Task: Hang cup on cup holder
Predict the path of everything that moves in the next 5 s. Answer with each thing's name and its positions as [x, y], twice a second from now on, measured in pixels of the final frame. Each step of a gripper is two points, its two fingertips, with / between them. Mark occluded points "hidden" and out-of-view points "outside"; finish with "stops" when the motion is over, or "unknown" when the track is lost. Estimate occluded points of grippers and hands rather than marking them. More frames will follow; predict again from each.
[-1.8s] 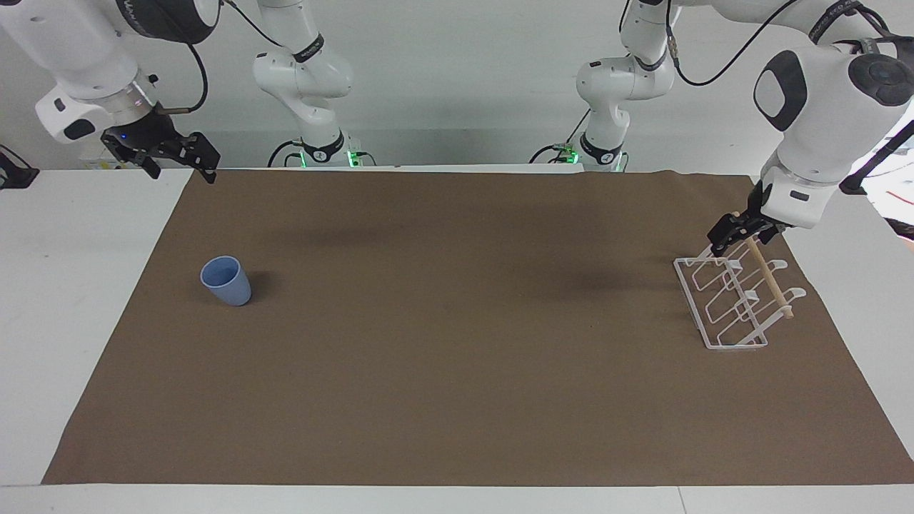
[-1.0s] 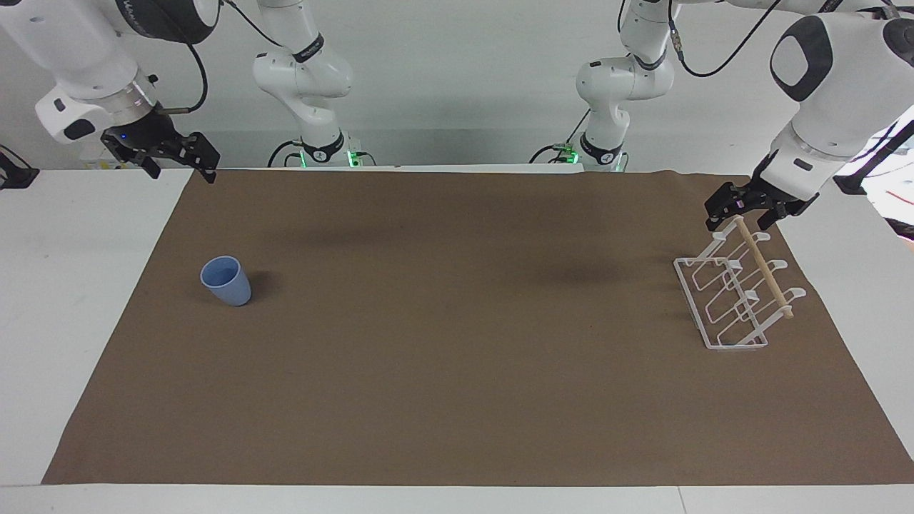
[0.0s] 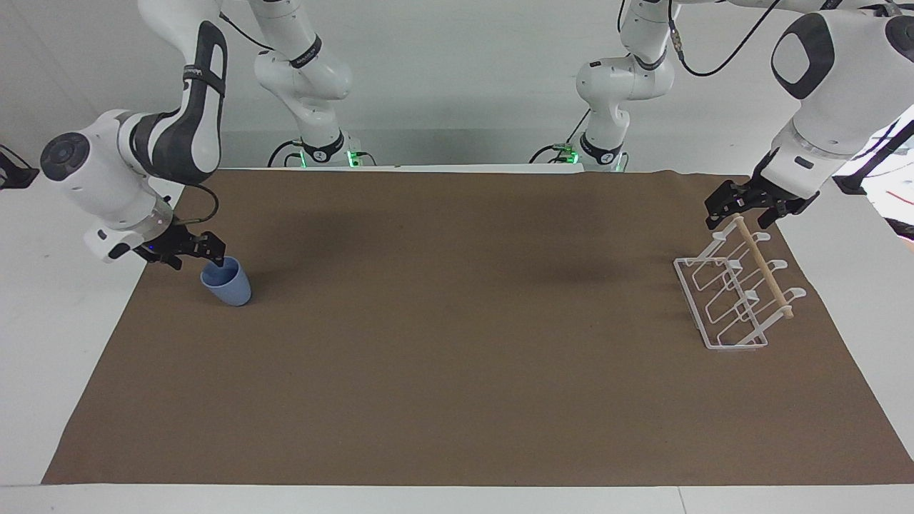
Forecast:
blue plastic cup: [226, 281] [226, 281] [226, 281] [231, 278] [257, 263] [354, 234] [419, 233] [475, 231] [483, 229] stops
robot's left gripper: [713, 224]/[762, 223] [713, 224]/[762, 223] [713, 224]/[762, 223] [713, 224]/[762, 223] [713, 224]/[762, 223] [705, 213]/[751, 211] [615, 235]/[642, 215] [576, 246]/[576, 215] [530, 245]/[520, 210] [496, 255]/[489, 221] [486, 255]/[481, 227]
robot's right gripper: [182, 266]/[221, 263] [193, 275]/[225, 271] [204, 278]/[227, 274] [213, 277]/[218, 276] [245, 265]/[247, 264] [354, 237]/[355, 236] [439, 233]/[440, 232] [462, 233]/[463, 233] [469, 231]/[470, 230] stops

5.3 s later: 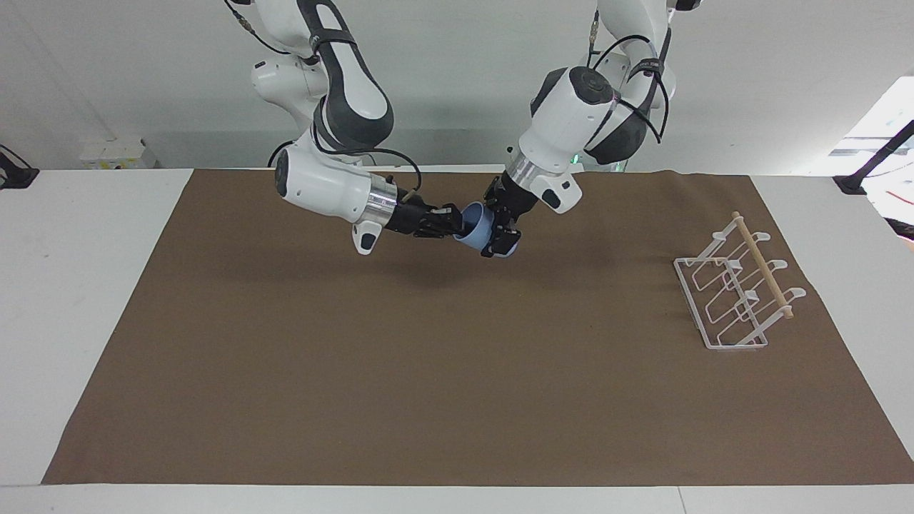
blue plastic cup: [486, 230] [528, 240] [625, 263] [688, 269] [727, 277] [767, 281] [778, 281] [771, 286] [755, 292] [734, 302] [733, 306]
robot's left gripper: [486, 255]/[482, 227] [533, 267]/[528, 239] [630, 286]/[626, 257] [697, 291]/[697, 259] [734, 303]/[728, 271] [784, 302]/[775, 268] [794, 303]/[784, 269] [786, 308]/[776, 275] [777, 309]/[768, 274] [778, 312]/[766, 273] [811, 299]/[795, 258]
robot's right gripper: [470, 233]/[472, 232] [461, 235]/[480, 226] [355, 255]/[390, 244] [230, 234]/[275, 233] [171, 177]/[222, 182] stops

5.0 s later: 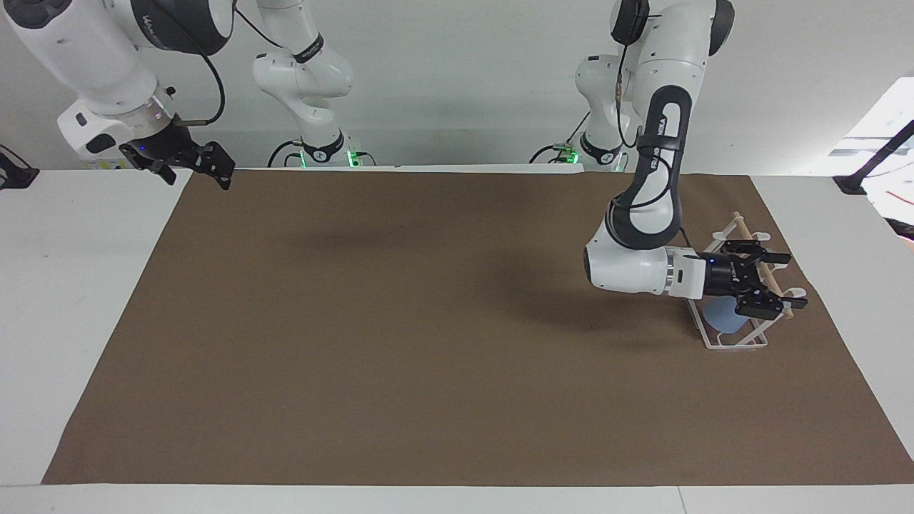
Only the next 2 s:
robot's left gripper: [805, 301]/[789, 261] [898, 275]/[880, 227] [887, 243]/[891, 197] [761, 254]/[793, 226] [682, 218]/[728, 214]

